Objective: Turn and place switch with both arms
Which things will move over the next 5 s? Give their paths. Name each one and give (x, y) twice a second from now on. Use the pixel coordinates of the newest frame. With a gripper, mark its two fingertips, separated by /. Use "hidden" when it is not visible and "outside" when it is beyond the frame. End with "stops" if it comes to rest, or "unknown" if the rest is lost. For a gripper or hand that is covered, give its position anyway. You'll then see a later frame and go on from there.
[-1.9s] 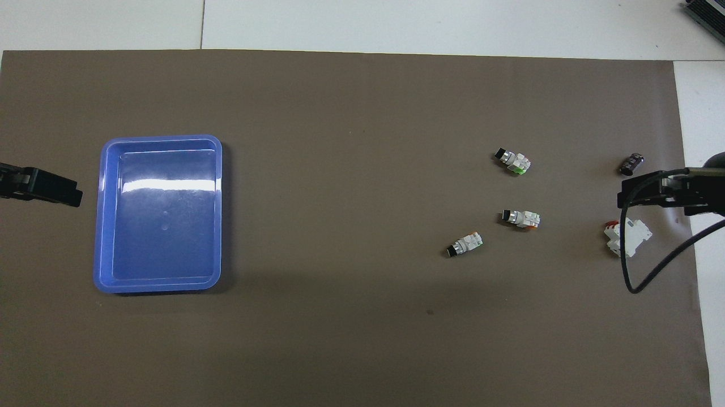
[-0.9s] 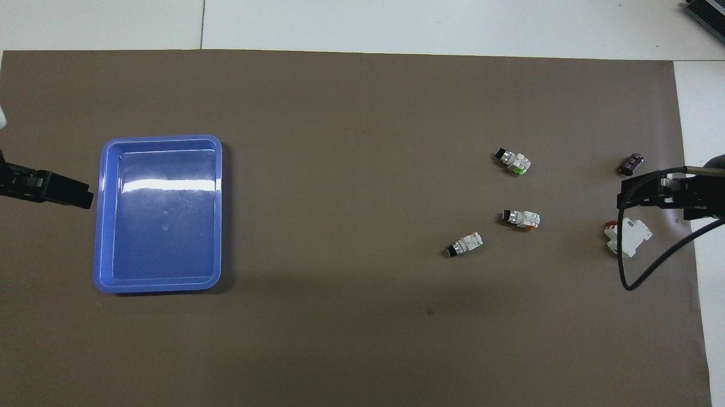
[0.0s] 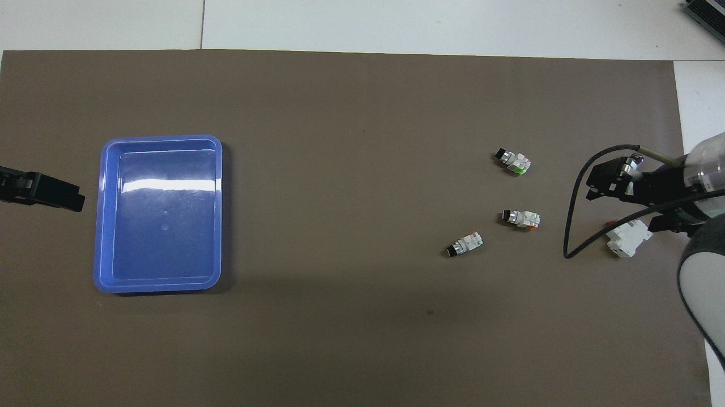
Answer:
white selector switch with black knob: (464, 244) (464, 244) (464, 244) (464, 244) (464, 244) (464, 243) (462, 236) (417, 223) (348, 215) (295, 217) (275, 222)
robot's left gripper: (75, 203)/(10, 194) (79, 204)/(14, 195) (78, 205)/(13, 196) (75, 204)/(9, 196) (75, 204)/(9, 196) (75, 204)/(9, 196) (80, 211)/(16, 203) (107, 210)/(44, 210) (158, 181)/(108, 217) (195, 179)/(167, 243) (193, 175)/(196, 242)
robot's right gripper: (649, 223)/(591, 194) (607, 242)/(562, 199) (523, 236)/(499, 191) (483, 258)/(465, 219) (472, 260)/(459, 222) (467, 252)/(459, 227) (463, 243)/(460, 229) (429, 228)/(426, 211) (349, 211)/(347, 190) (291, 229)/(289, 207) (274, 231)/(274, 209)

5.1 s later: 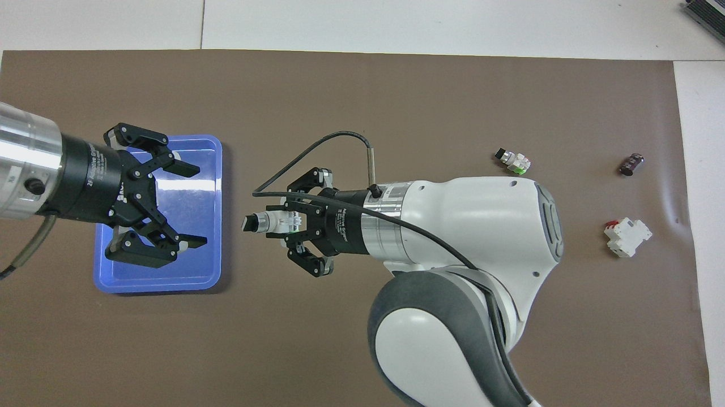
robot's left gripper: (193, 174)/(201, 238) (195, 187)/(221, 231) (209, 203)/(231, 235) (242, 208)/(258, 230) (241, 211)/(255, 230) (244, 221)/(248, 226) (245, 218)/(248, 223) (246, 216)/(248, 222) (250, 214)/(251, 221) (253, 215)/(251, 222) (254, 221)/(250, 226)

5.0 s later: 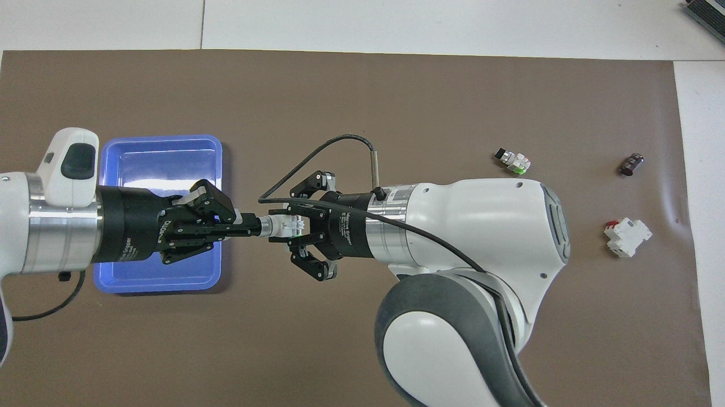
white selector switch with black knob: (278, 226) (274, 233) (270, 239) (272, 255) (242, 251) (196, 257) (176, 254) stops
robot's left gripper: (253, 222)/(250, 226) (252, 230)/(248, 232) (247, 236)/(243, 238) (252, 253)/(248, 255) (224, 248)/(220, 250) (172, 257)/(168, 257) (155, 249)/(150, 248) (165, 248)/(160, 247) (176, 246)/(146, 241) (157, 231)/(109, 223) (101, 202)/(44, 192)
robot's right gripper: (272, 237)/(272, 214) (270, 243)/(270, 221) (266, 248)/(265, 226) (273, 265)/(270, 207) (336, 283)/(318, 222) (437, 249)/(405, 202) (543, 204)/(496, 177) (627, 182)/(571, 172) (664, 198)/(603, 189) (675, 205)/(612, 196) (671, 206)/(608, 196)

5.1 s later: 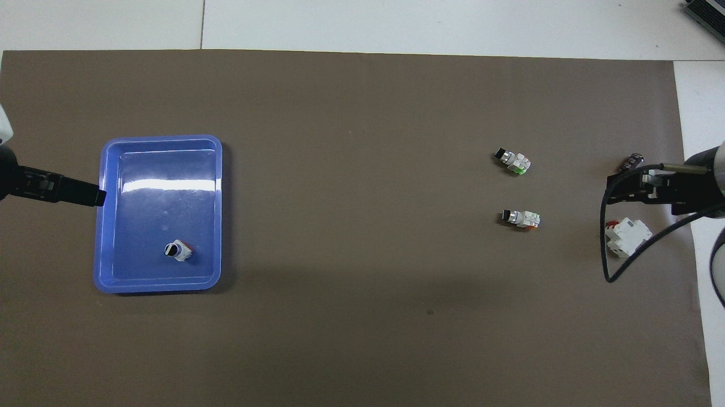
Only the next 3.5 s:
robot's left gripper: (99, 197)/(40, 187) (103, 188)/(37, 182) (87, 210)/(21, 207) (84, 209)/(17, 207) (76, 209)/(9, 208) (69, 208)/(2, 209) (67, 208)/outside unknown
robot's right gripper: (672, 207)/(609, 197) (680, 213)/(616, 203) (680, 214)/(616, 203) (680, 214)/(616, 203) (680, 214)/(616, 203) (680, 214)/(615, 206) (682, 218)/(617, 210) unknown

